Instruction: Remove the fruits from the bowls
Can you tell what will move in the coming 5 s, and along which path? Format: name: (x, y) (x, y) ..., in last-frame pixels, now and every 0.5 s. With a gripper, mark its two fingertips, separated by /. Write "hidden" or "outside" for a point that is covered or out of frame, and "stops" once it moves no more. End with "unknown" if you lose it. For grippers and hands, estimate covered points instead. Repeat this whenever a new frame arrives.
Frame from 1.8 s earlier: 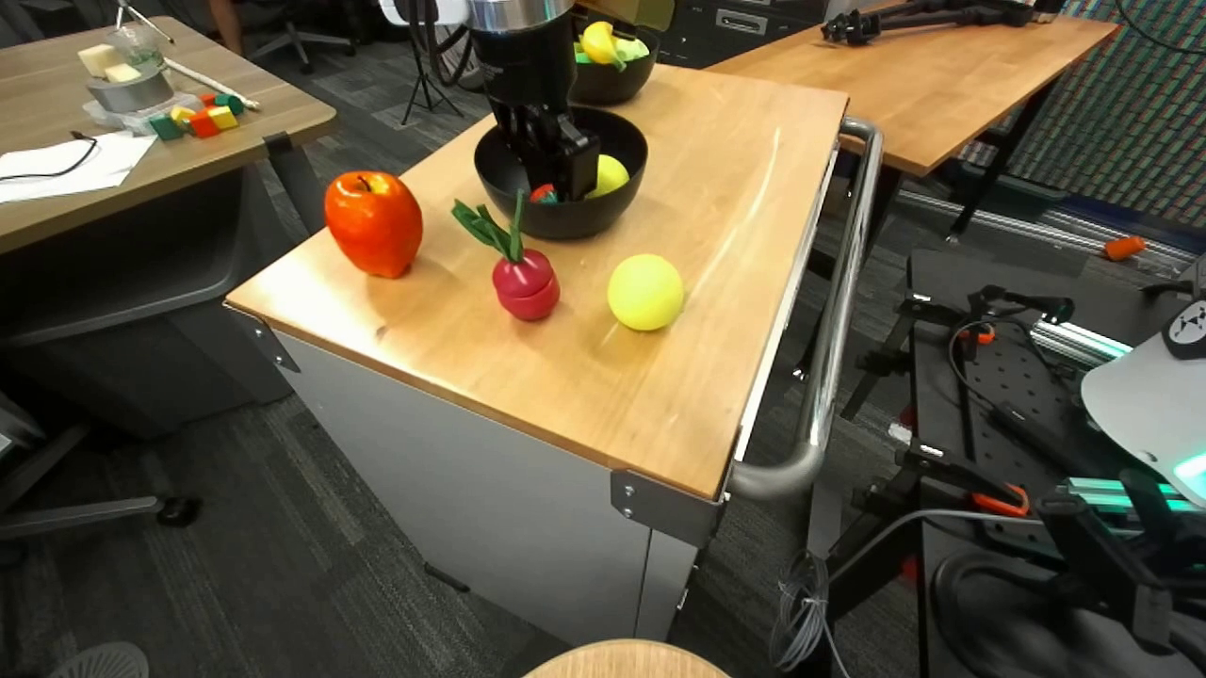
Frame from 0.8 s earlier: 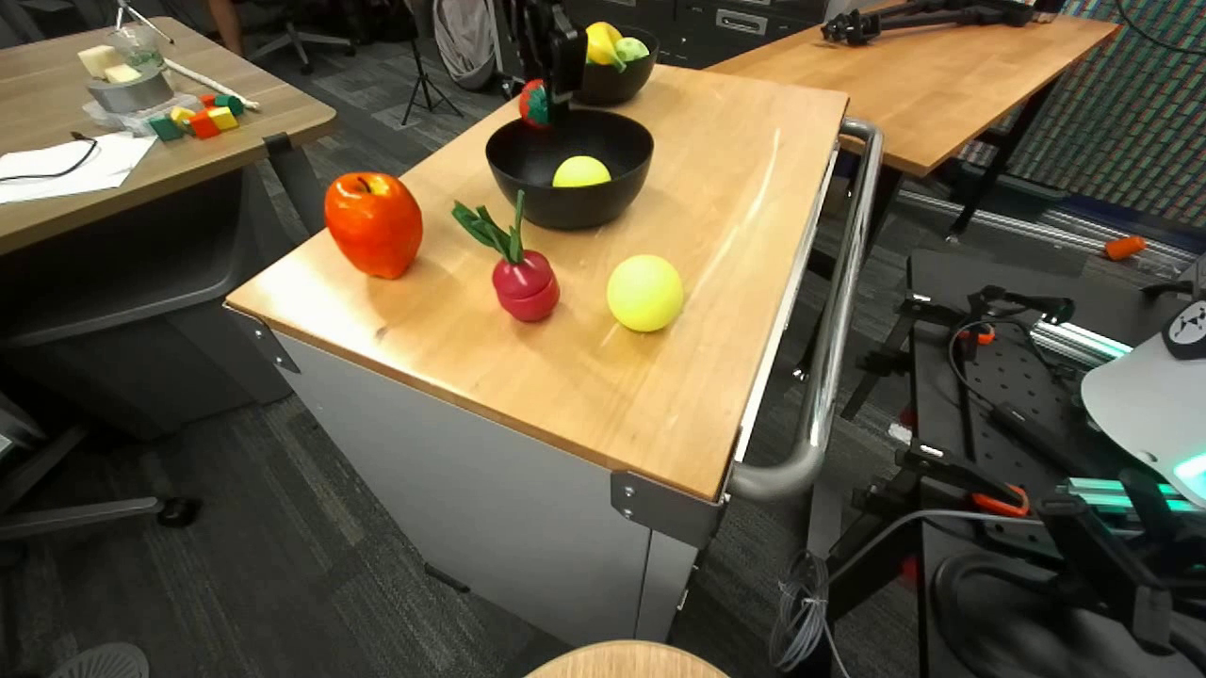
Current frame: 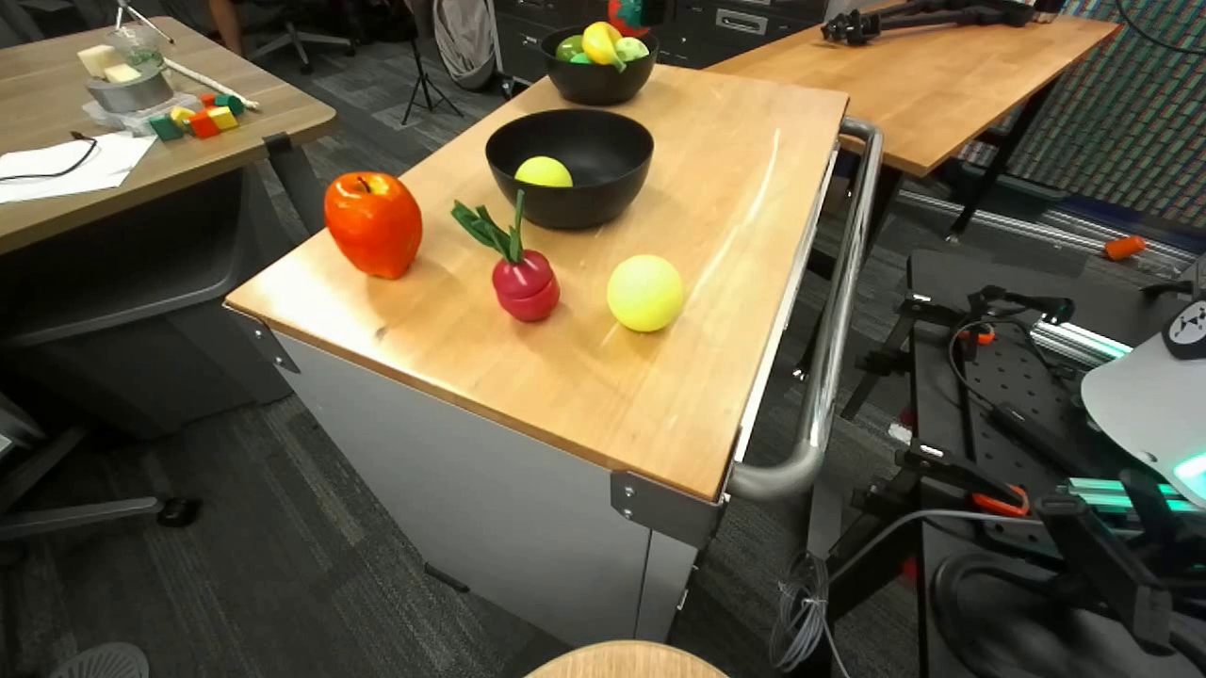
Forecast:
red toy strawberry: (631, 13) (718, 90) (734, 154) (733, 214) stops
gripper: (635, 2)/(654, 25) (725, 82)/(750, 105) (734, 182)/(764, 208) (725, 203)/(756, 230) (668, 129)/(726, 181) outside/(603, 62) (543, 12)/(601, 80) (552, 57)/(596, 118) (567, 117)/(589, 154) (558, 139)/(578, 174) (536, 137)/(560, 182)

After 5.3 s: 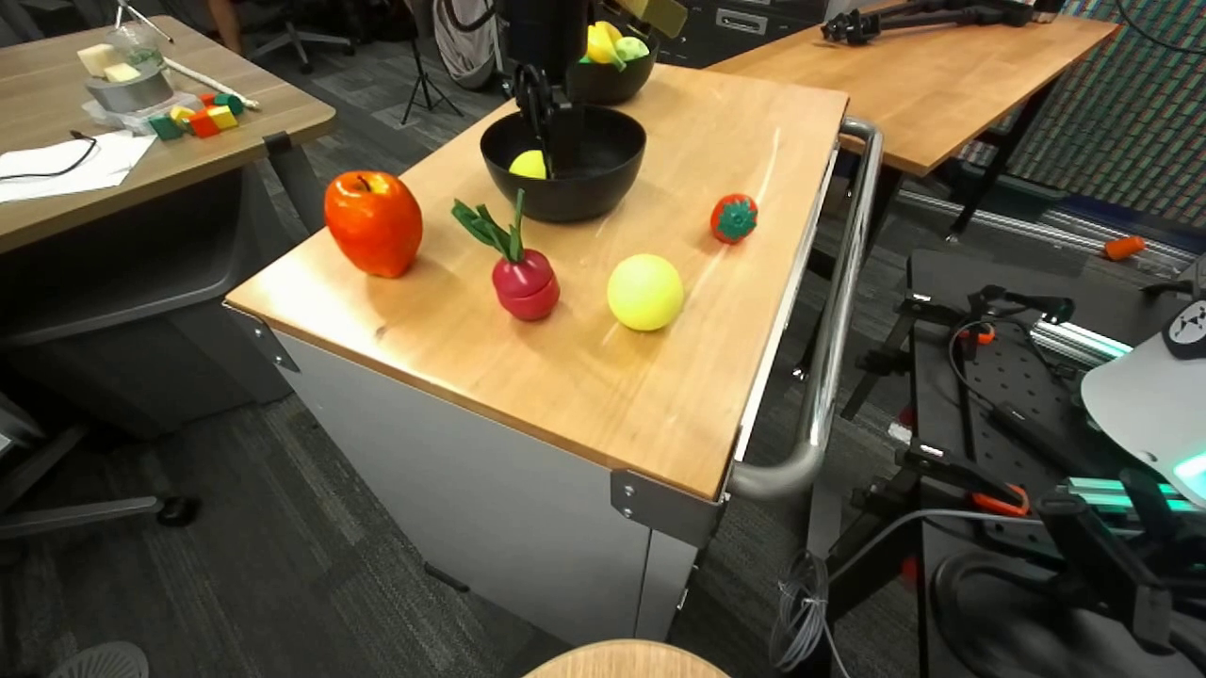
round yellow fruit: (535, 177) (547, 118) (559, 58) (608, 41) (701, 135) (727, 215) (722, 234) (714, 246) stops
gripper: (537, 160)/(557, 198) (542, 174)/(554, 198) (535, 94)/(549, 118) (615, 1)/(643, 28) (711, 155)/(736, 187) (726, 203)/(748, 238) (724, 233)/(745, 266) (703, 215)/(735, 268) outside/(761, 47) outside outside

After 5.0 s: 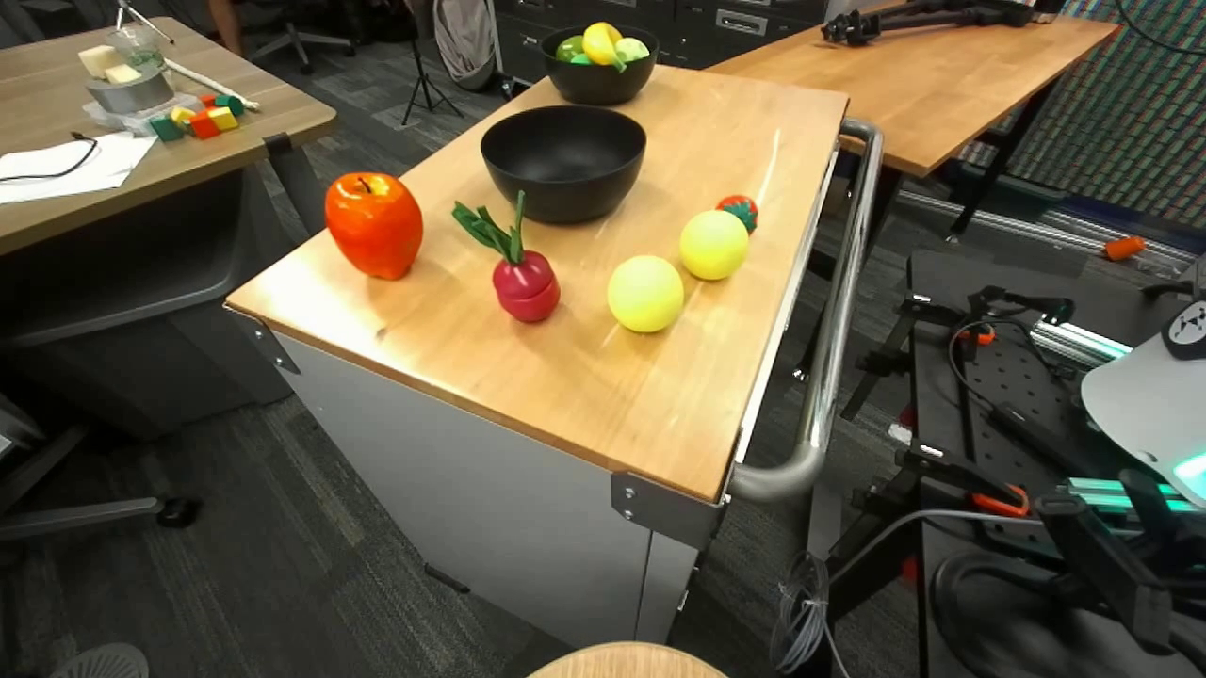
yellow banana: (601, 45) (601, 45) (601, 45) (601, 45) (601, 45) (601, 45) (601, 45) (598, 45) (608, 43) (645, 12) (705, 2)
dark green avocado: (577, 55) (577, 55) (577, 55) (577, 55) (577, 55) (577, 55) (577, 55) (577, 55) (580, 55) (601, 47) (605, 47)
gripper: outside outside outside/(670, 29) (658, 18)/(610, 40) (642, 13)/(587, 29) (634, 11)/(571, 15) (624, 39)/(562, 40) (610, 62)/(574, 64) (620, 62)/(592, 66) outside outside

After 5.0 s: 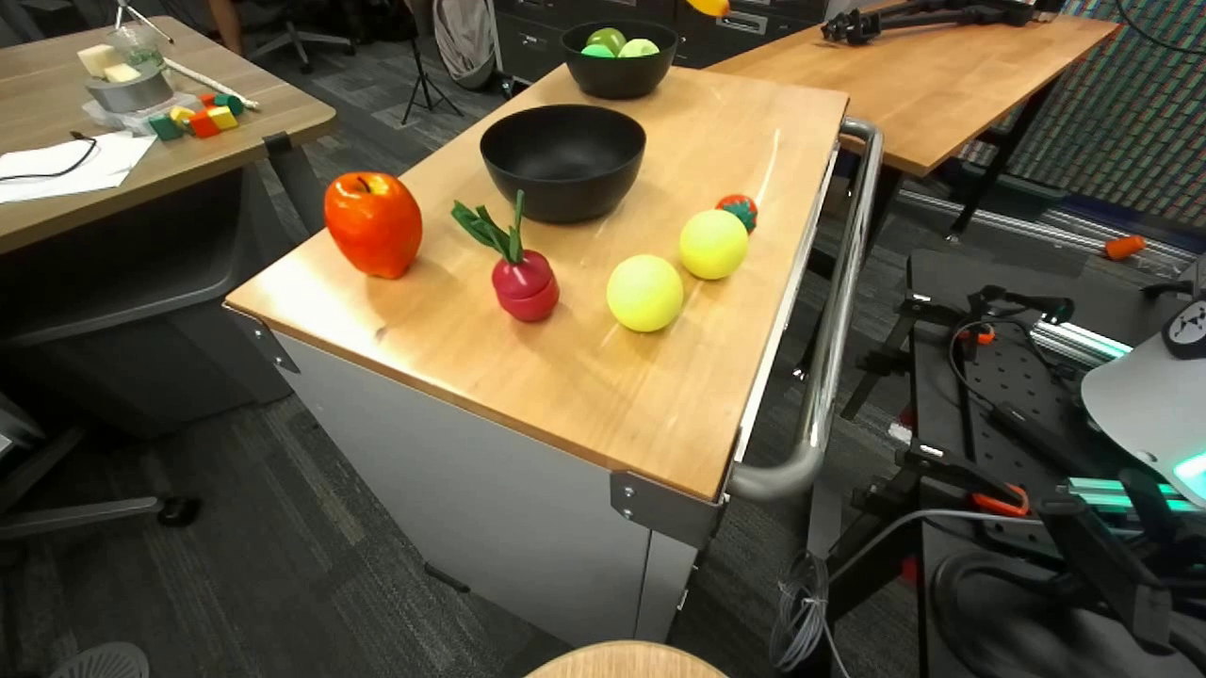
yellow banana: (705, 2) (738, 28) (744, 71) (737, 82) (762, 90) stops
gripper: outside outside/(715, 14) (749, 67)/(724, 87) (732, 75)/(697, 99) (687, 11)/(622, 32) outside (667, 2)/(611, 26) (659, 11)/(610, 36) (651, 36)/(617, 55) (636, 49)/(620, 58) (638, 55)/(627, 61)

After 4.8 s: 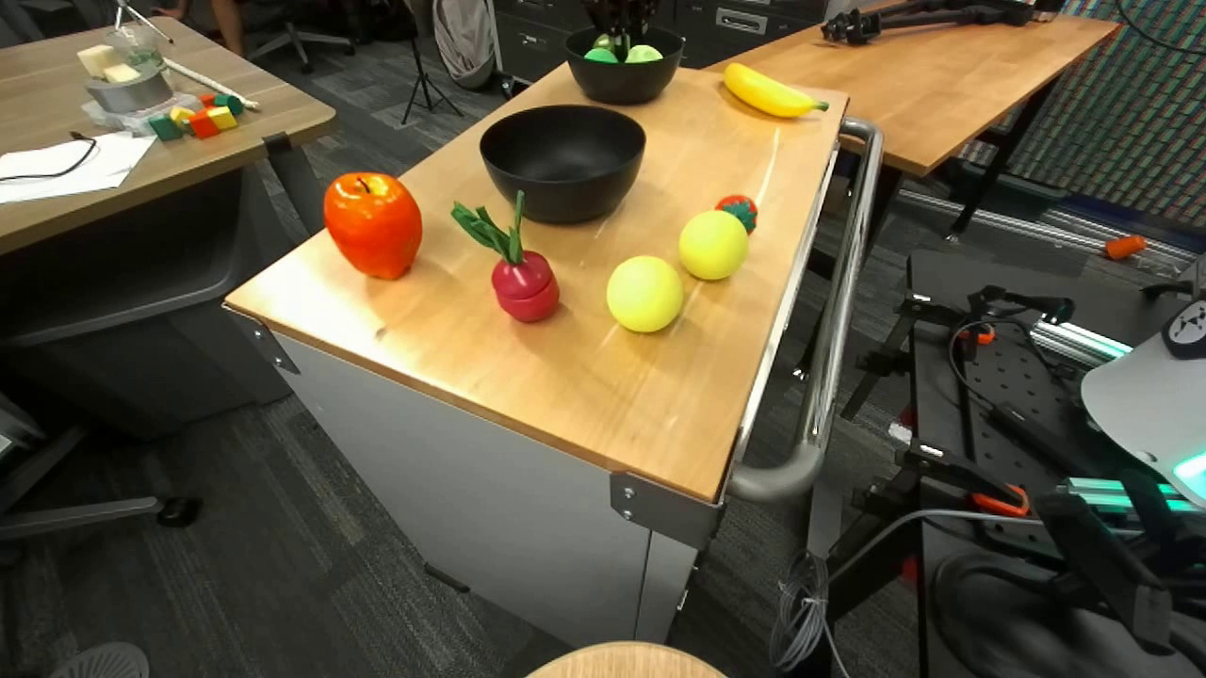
bumpy pale green fruit: (641, 66) (639, 69) (631, 73) (634, 73) hidden hidden (681, 82) (702, 131) (707, 142) stops
gripper: (636, 55)/(624, 61) (650, 48)/(622, 61) (656, 52)/(609, 67) (649, 78)/(617, 85) (647, 43)/(628, 47) outside (690, 93)/(680, 97) (708, 92)/(676, 104) outside (660, 29)/(602, 35) (634, 39)/(576, 40)

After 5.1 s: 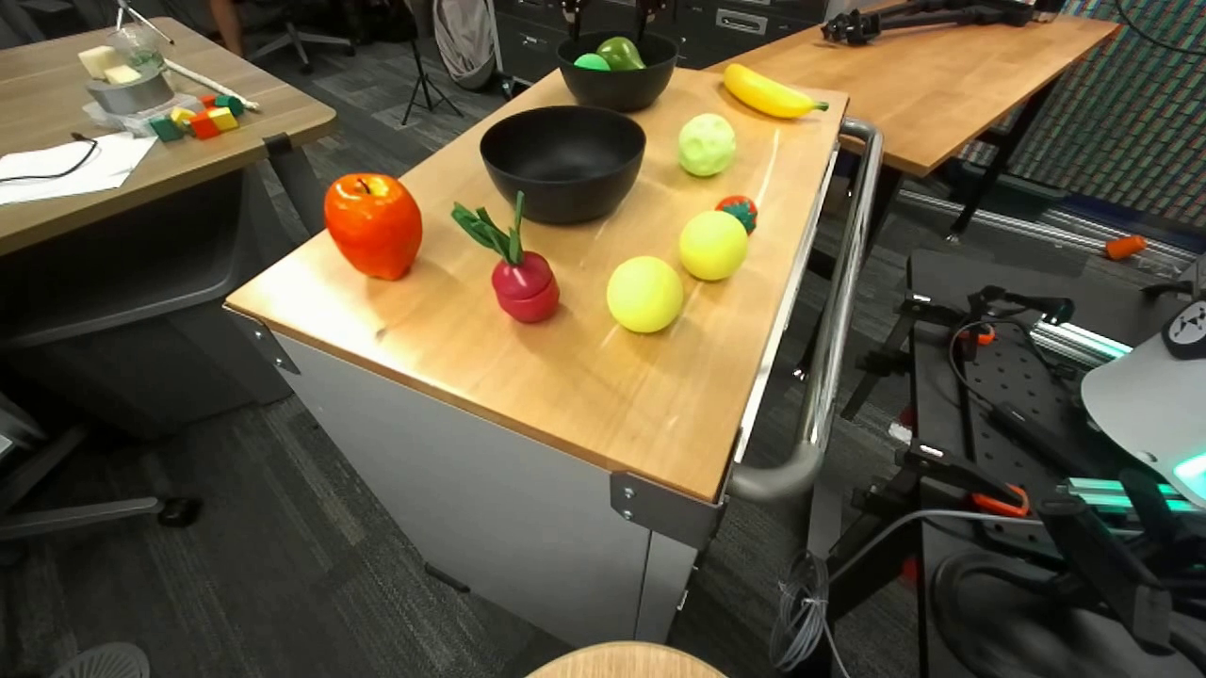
bright green lime: (592, 70) (595, 72) (620, 72) (621, 72) (603, 72) (599, 72) (601, 72) (615, 65) (635, 31) (686, 14) (698, 65)
gripper: (633, 41)/(575, 42) (629, 75)/(572, 76) (646, 96)/(590, 95) (633, 76)/(599, 74) (614, 18)/(610, 17) (631, 44)/(596, 41) (642, 73)/(584, 72) (632, 87)/(597, 87) (647, 16)/(614, 23) (717, 19)/(683, 29) (732, 107)/(697, 118)

